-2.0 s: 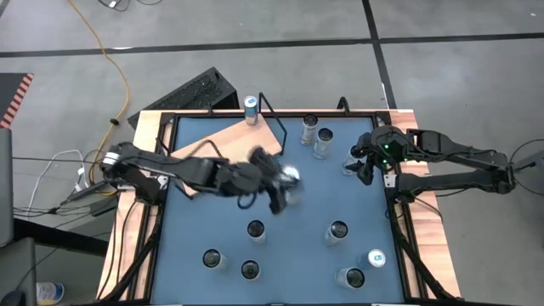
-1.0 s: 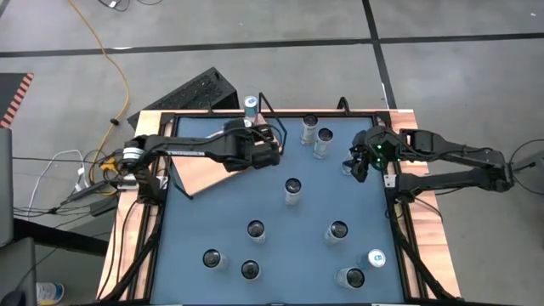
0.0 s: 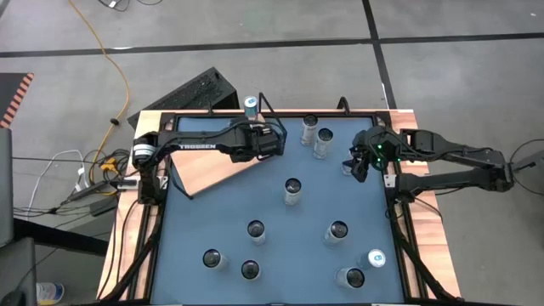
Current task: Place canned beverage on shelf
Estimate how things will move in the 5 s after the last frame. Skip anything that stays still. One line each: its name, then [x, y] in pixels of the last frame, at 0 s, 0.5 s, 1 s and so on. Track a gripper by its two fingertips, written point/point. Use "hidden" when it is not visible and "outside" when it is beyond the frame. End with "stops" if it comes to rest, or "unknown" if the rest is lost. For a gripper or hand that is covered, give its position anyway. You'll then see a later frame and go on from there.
robot's left gripper: [242, 131]/[253, 129] [243, 129]/[258, 129] [246, 127]/[263, 129] [248, 124]/[262, 137] [252, 130]/[258, 149] [247, 119]/[252, 136] [251, 124]/[256, 140] [250, 122]/[255, 138] [249, 121]/[254, 137] [248, 123]/[254, 138] [249, 126]/[255, 140]

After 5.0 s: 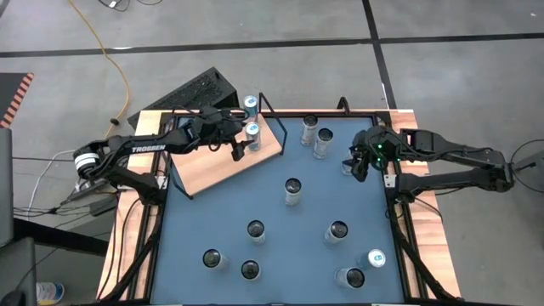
robot's left gripper: [249, 126]/[255, 140] [249, 125]/[255, 134] [246, 125]/[254, 132] [242, 125]/[252, 130] [237, 122]/[248, 125] [246, 124]/[258, 128] [253, 125]/[265, 128] [252, 125]/[264, 127] stops

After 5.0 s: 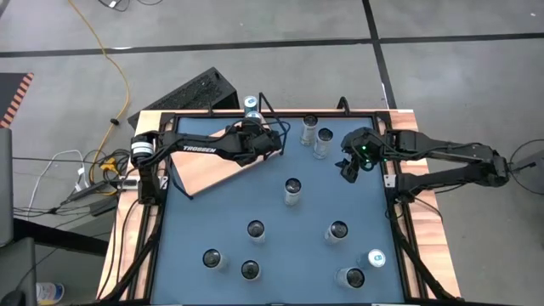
robot's left gripper: [250, 122]/[262, 124] [249, 121]/[263, 124] [248, 122]/[265, 125] [247, 121]/[264, 126] [251, 133]/[266, 145] [244, 138]/[258, 154] stops
robot's right gripper: [335, 164]/[341, 152] [335, 164]/[341, 152] [335, 164]/[341, 152] [336, 164]/[342, 152] [334, 173]/[338, 161] [350, 226]/[350, 213] [374, 250]/[373, 235] [376, 261]/[379, 245] [376, 264]/[380, 248] [377, 262]/[381, 246] [375, 262]/[380, 243]

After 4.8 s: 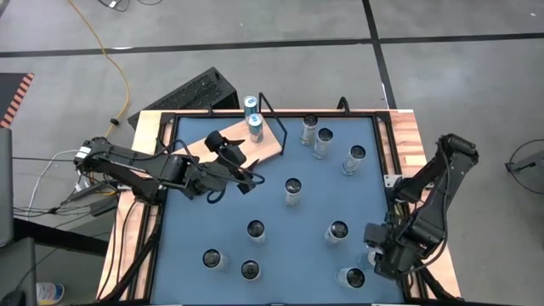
blue and silver beverage can: [371, 259] [371, 259] [370, 259] [377, 241] hidden hidden hidden hidden hidden hidden hidden
robot's left gripper: [247, 140]/[259, 158] [247, 140]/[259, 158] [247, 139]/[259, 158] [247, 139]/[259, 158] [247, 139]/[259, 158] [247, 140]/[259, 158] [247, 140]/[259, 158] [247, 140]/[259, 158] [241, 138]/[253, 155] [229, 132]/[243, 150] [221, 128]/[235, 146]
robot's right gripper: [377, 258]/[381, 242] [372, 265]/[380, 242] [371, 268]/[379, 244] [371, 262]/[376, 246] [377, 234]/[383, 222] [361, 199]/[372, 192] [331, 177]/[340, 169] [295, 156]/[303, 147] [274, 152]/[281, 143] [272, 151]/[279, 142] [277, 165]/[284, 156]

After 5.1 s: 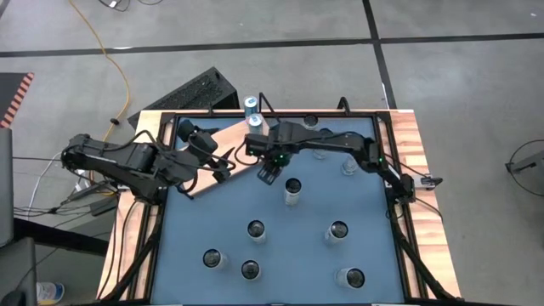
robot's left gripper: [221, 128]/[235, 146] [221, 128]/[235, 145] [221, 128]/[235, 146] [220, 129]/[234, 146] [220, 129]/[234, 146] [220, 129]/[234, 146] [220, 129]/[234, 146] [221, 130]/[235, 147] [218, 132]/[232, 149] [231, 143]/[241, 161] [255, 151]/[260, 170]
robot's right gripper: [275, 168]/[282, 159] [274, 176]/[281, 166] [270, 184]/[276, 172] [268, 185]/[273, 172] [265, 187]/[269, 174] [264, 188]/[267, 174] [262, 190]/[263, 176] [262, 191]/[263, 176] [262, 183]/[263, 168] [305, 179]/[305, 162] [353, 174]/[359, 156]

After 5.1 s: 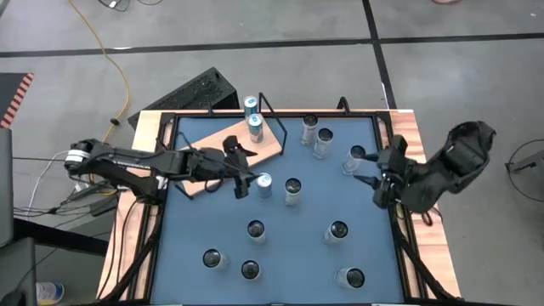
blue and silver beverage can: [264, 185] [265, 185] [265, 185] [264, 184] [264, 184] [264, 184] [264, 184] [264, 182] [267, 182] [260, 168] [254, 160]
robot's left gripper: [259, 154]/[264, 174] [269, 163]/[275, 181] [266, 165]/[273, 182] [264, 167]/[272, 183] [263, 163]/[271, 180] [264, 165]/[273, 181] [264, 167]/[272, 183] [264, 170]/[270, 182] [271, 167]/[273, 181] [263, 152]/[258, 165] [254, 138]/[251, 152]
robot's right gripper: [354, 176]/[361, 159] [347, 192]/[354, 176] [345, 193]/[351, 177] stops

